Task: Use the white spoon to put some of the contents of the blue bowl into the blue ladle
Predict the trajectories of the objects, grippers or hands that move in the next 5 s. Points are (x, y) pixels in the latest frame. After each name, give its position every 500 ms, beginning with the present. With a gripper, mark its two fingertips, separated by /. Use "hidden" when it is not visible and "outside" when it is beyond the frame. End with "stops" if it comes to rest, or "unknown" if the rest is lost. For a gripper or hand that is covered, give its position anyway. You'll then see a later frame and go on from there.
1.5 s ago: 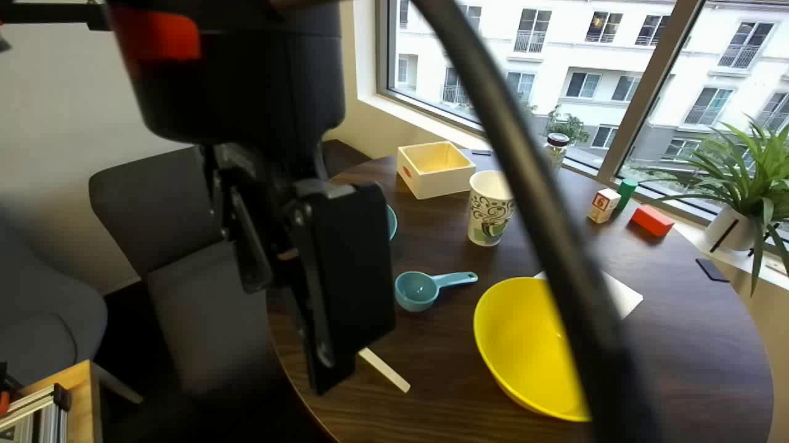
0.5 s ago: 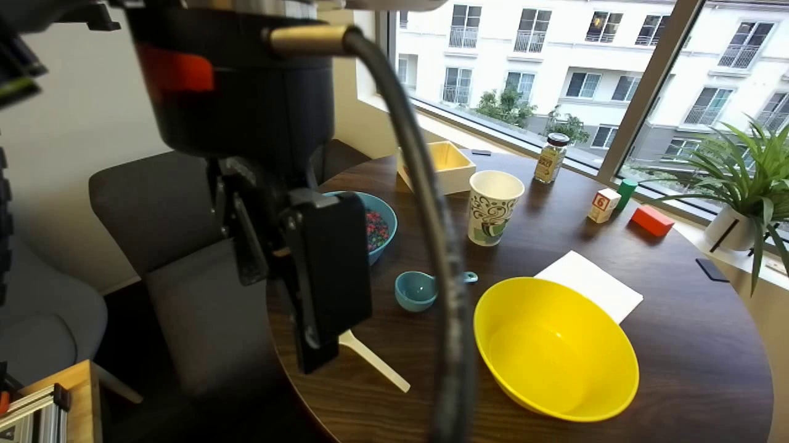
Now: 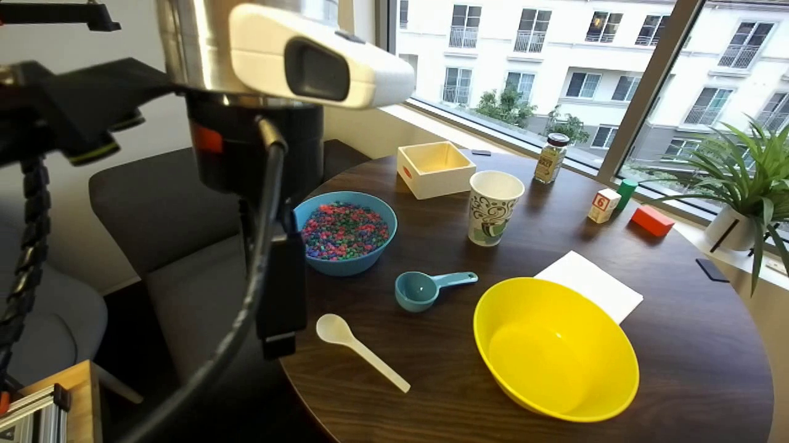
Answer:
white plastic spoon: (359, 349) (359, 349) (359, 349) (359, 349) (359, 349) (359, 349) (359, 349) (360, 350) (362, 344) (361, 306) (359, 255)
gripper: (282, 355)/(269, 283) (311, 375)/(323, 303) (312, 377)/(326, 304) (351, 364)/(357, 296) (342, 374)/(359, 308) (341, 385)/(363, 321) (362, 388)/(381, 328) (374, 372)/(382, 348) (379, 361)/(381, 352) (379, 317)/(380, 308) (378, 260)/(378, 253)

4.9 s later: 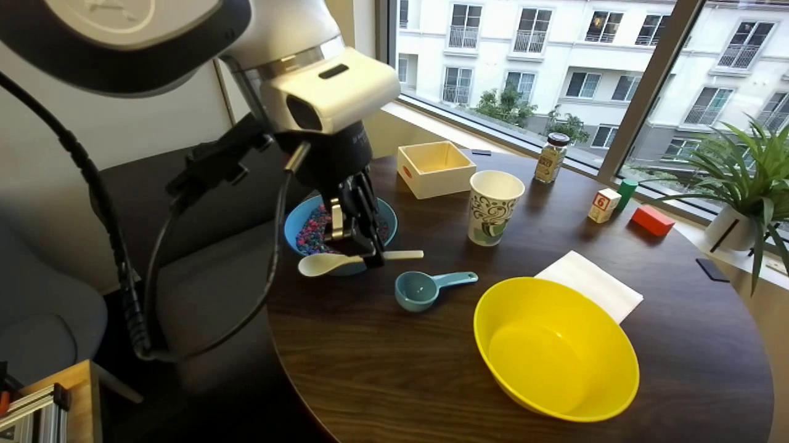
white plastic spoon: (356, 260) (365, 243) (373, 227) (380, 214) (380, 215) (373, 219) (367, 221) (365, 223) (366, 226) stops
gripper: (379, 266)/(379, 258) (378, 260)/(379, 253) (400, 227)/(399, 221) (399, 214)/(397, 209) (399, 212)/(398, 208) (390, 217)/(389, 213) (383, 219)/(382, 215) (381, 220)/(380, 217) (382, 227)/(381, 223) stops

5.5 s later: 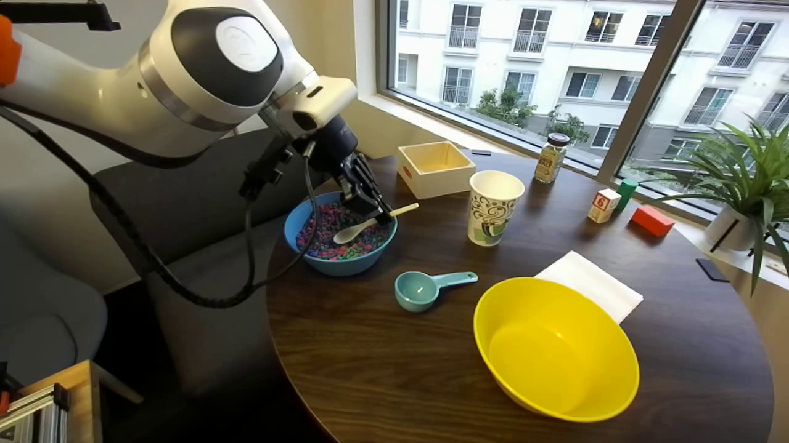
white plastic spoon: (372, 221) (361, 220) (364, 221) (368, 219) (390, 215) (412, 211) (438, 228) (451, 239) stops
small clump of red beads: (330, 236) (326, 237) (328, 237) (332, 231) (350, 228) (367, 224) (392, 246) (407, 261) (413, 268) (416, 269) (420, 270)
gripper: (389, 222)/(388, 217) (374, 219)/(373, 216) (377, 223)/(377, 218) (381, 220)/(382, 216) (396, 208)/(396, 203) (427, 213)/(427, 207) (464, 233)/(464, 227) (472, 241)/(472, 235) (472, 243)/(471, 238) (474, 242)/(473, 237) (475, 233)/(473, 229)

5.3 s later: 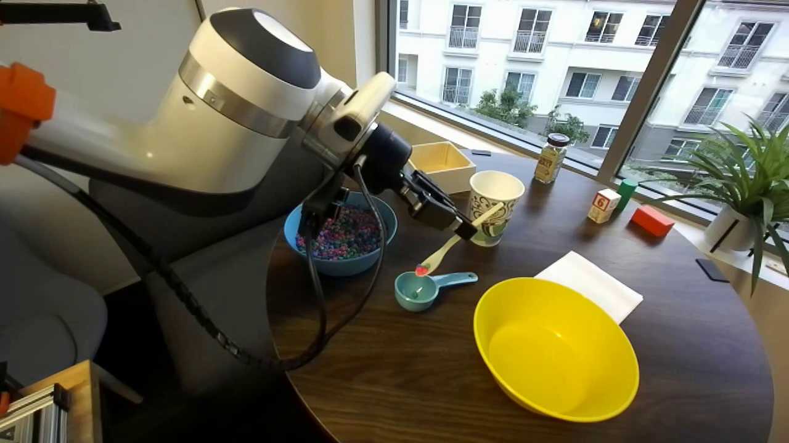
white plastic spoon: (457, 239) (456, 244) (452, 244) (451, 239) (444, 236) (441, 232) (435, 208) (422, 184) (402, 169) (389, 170) (372, 180)
small clump of red beads: (422, 271) (422, 278) (420, 279) (422, 276) (418, 280) (420, 297) stops
gripper: (473, 233)/(471, 229) (473, 238)/(471, 235) (469, 235)/(467, 232) (466, 230)/(464, 227) (461, 223)/(459, 221) (455, 225)/(453, 223) (459, 216)/(457, 215) (435, 166)/(433, 165) (418, 156)/(417, 155) (400, 155)/(399, 154) (382, 166)/(382, 165)

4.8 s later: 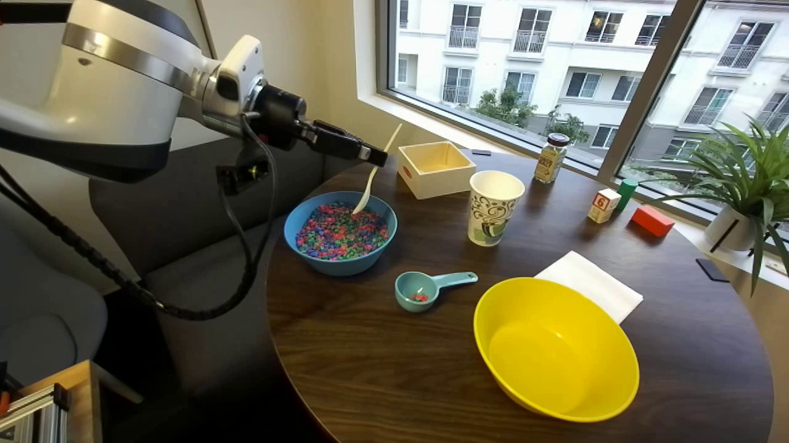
white plastic spoon: (374, 172) (370, 192) (367, 202) (365, 209) (366, 211) (365, 213) (366, 216) (368, 217) stops
gripper: (386, 157)/(386, 156) (380, 179)/(380, 178) (376, 190)/(377, 188) (376, 196)/(377, 194) (376, 198)/(377, 197) (375, 203)/(376, 201) (376, 208)/(378, 206) (378, 212)/(381, 209) (384, 215)/(387, 211) stops

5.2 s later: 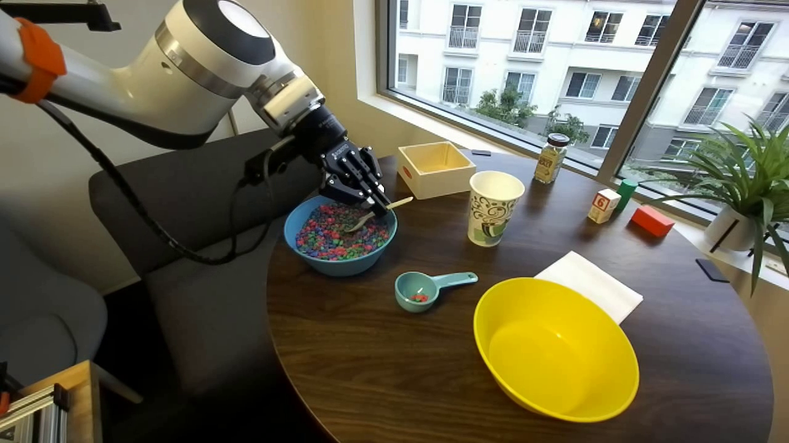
white plastic spoon: (376, 213) (382, 203) (387, 190) (415, 203) (429, 212) (442, 219) (480, 243) (528, 264) (577, 279) (623, 291) (624, 267)
small clump of multicolored beads: (349, 228) (355, 216) (359, 201) (380, 213) (390, 220) (402, 227) (434, 248) (474, 271) (516, 293) (552, 315) (519, 343)
gripper: (387, 212)/(390, 208) (394, 204)/(397, 199) (400, 191)/(403, 186) (426, 204)/(430, 199) (441, 216)/(445, 210) (451, 221)/(455, 215) (493, 250)/(498, 242) (546, 281)/(550, 272) (602, 299)/(604, 290) (644, 296)/(644, 287) (645, 261)/(644, 253)

